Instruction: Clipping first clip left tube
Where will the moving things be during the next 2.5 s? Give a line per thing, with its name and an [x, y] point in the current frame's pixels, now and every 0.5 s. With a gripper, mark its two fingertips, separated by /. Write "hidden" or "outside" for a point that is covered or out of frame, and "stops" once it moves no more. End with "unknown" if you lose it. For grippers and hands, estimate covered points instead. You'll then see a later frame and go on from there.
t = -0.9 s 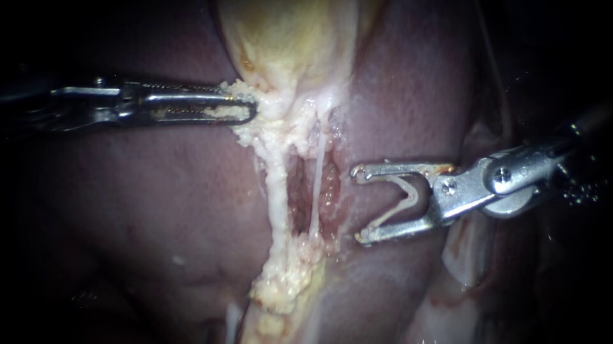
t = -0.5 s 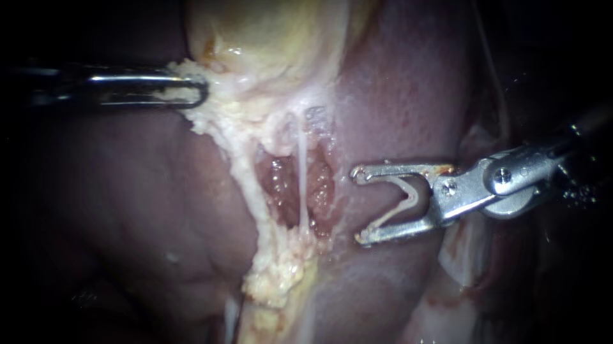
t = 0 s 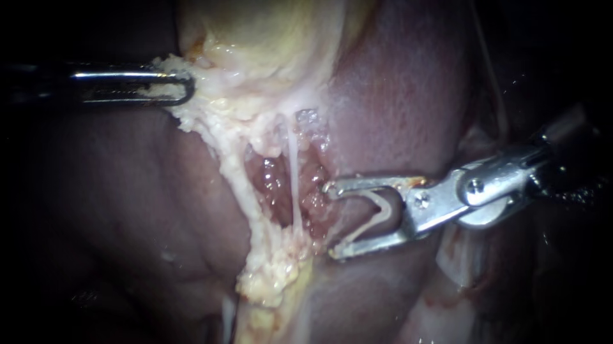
white surgical clip: [363, 216] [333, 229] [303, 242] [273, 255] [257, 265] [250, 284]
thick white tissue tube: [244, 194] [243, 195] [242, 195] [241, 196] [236, 202] [231, 213]
right gripper: [327, 189]/[333, 254] [297, 204]/[303, 266] [267, 218]/[273, 278] [238, 232]/[242, 290] [219, 245]/[229, 299] [211, 266]/[221, 319]

